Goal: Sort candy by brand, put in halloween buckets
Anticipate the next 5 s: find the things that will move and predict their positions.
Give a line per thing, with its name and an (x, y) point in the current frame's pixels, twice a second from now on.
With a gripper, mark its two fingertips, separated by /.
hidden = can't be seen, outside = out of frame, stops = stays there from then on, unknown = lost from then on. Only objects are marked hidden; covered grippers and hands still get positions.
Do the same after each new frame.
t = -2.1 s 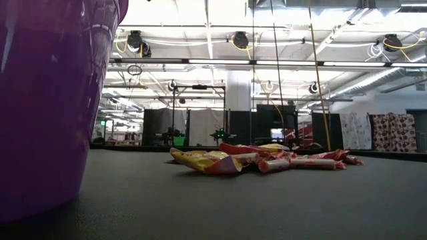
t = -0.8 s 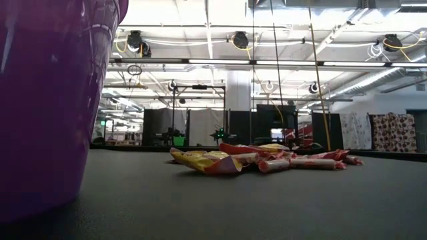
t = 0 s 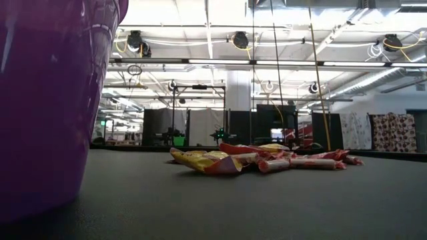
Smarties candy roll: (312, 164) (312, 164) (312, 164) (312, 164) (312, 164) (312, 158) (309, 143) (302, 117) (240, 43) (216, 3) (216, 3)
left gripper: outside (213, 11)/(207, 17) (207, 20)/(202, 24) (203, 26)/(198, 30) (192, 23)/(188, 27) (176, 17)/(174, 23) (168, 20)/(166, 26) (164, 16)/(162, 21) (175, 2)/(173, 7) outside outside
right gripper: outside (302, 37)/(298, 37) (307, 105)/(299, 104) (314, 155)/(303, 152) (320, 168)/(310, 164) (318, 162)/(311, 159) (316, 148)/(310, 144) (310, 122)/(304, 118) (249, 55)/(241, 48) (218, 2)/(209, 1) (218, 2)/(209, 1)

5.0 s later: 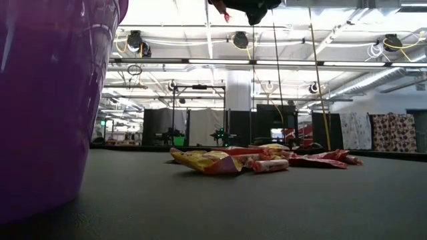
right gripper: (218, 2)/(209, 1) (218, 3)/(209, 2) (219, 4)/(212, 2) (222, 4)/(216, 3) (232, 12)/(232, 17) (254, 43)/(257, 47) (258, 49)/(260, 53) (258, 49)/(261, 53) (263, 54)/(266, 58) (264, 56)/(267, 59) (249, 52)/(252, 61)

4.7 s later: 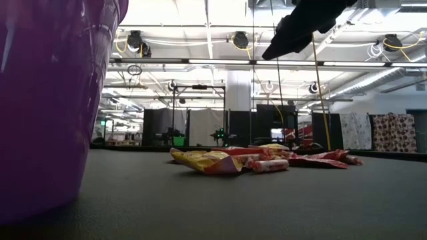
right gripper: (262, 56)/(266, 59) (240, 50)/(242, 61) (231, 82)/(236, 87) (209, 84)/(212, 82) (195, 83)/(197, 77) (194, 81)/(195, 75) (195, 83)/(195, 77) (195, 83)/(195, 77) (195, 83)/(195, 77) (195, 82)/(195, 76) (197, 80)/(197, 77)

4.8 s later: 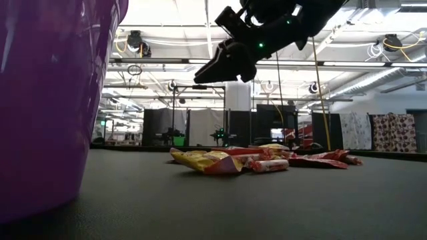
small yellow candy packet: (271, 149) (271, 149) (271, 149) (271, 149) (272, 149) (273, 149) (273, 149) (270, 129) (262, 80) hidden hidden
right gripper: (195, 81)/(195, 75) (199, 77)/(200, 80) (204, 72)/(205, 84) (218, 84)/(222, 92) (234, 108)/(235, 111) (251, 137)/(245, 137) (258, 154)/(250, 153) (256, 130)/(249, 129) (256, 71)/(251, 69) outside outside

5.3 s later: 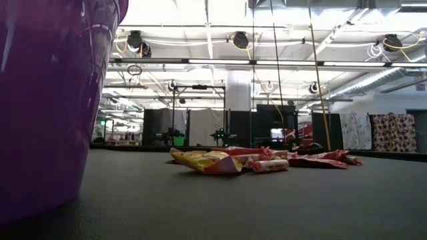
red Skittles packet: (238, 153) (238, 153) (238, 153) (238, 153) (238, 153) (238, 153) (238, 153) (238, 153) (230, 152) (226, 152) (226, 152)
yellow and pink candy packet: (207, 162) (207, 162) (207, 162) (207, 162) (207, 162) (207, 162) (207, 162) (207, 162) (199, 163) stops
left gripper: outside (132, 17)/(123, 25) (137, 17)/(128, 24) (141, 16)/(132, 24) (145, 17)/(136, 24) (148, 19)/(139, 25) (148, 20)/(139, 26) (149, 21)/(140, 27) stops
right gripper: outside outside outside outside outside (286, 50)/(281, 47) (264, 144)/(256, 141) (274, 159)/(266, 155) (268, 160)/(261, 156) (260, 155)/(254, 153) (255, 153)/(251, 150)

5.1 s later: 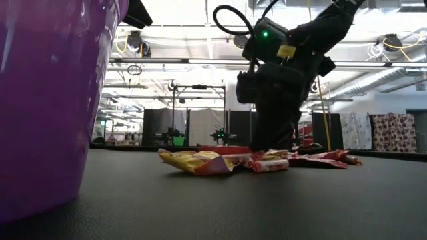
red Skittles packet: (226, 152) (226, 148) (222, 122) (224, 84) (236, 64) (236, 59) (236, 64) (235, 63) hidden hidden hidden
left gripper: (151, 23)/(142, 28) (152, 23)/(143, 28) (162, 29)/(152, 34) (200, 43)/(193, 51) (221, 20)/(217, 33) (221, 27)/(211, 44) (219, 46)/(216, 51) (219, 45)/(216, 49) outside outside outside
right gripper: (254, 153)/(250, 150) (248, 145)/(244, 142) (240, 106)/(237, 103) (244, 70)/(241, 67) (257, 51)/(255, 48) (259, 51)/(256, 48) (259, 51)/(256, 48) (259, 53)/(256, 49) (267, 59)/(264, 52) (274, 64)/(271, 56) (279, 68)/(276, 58)

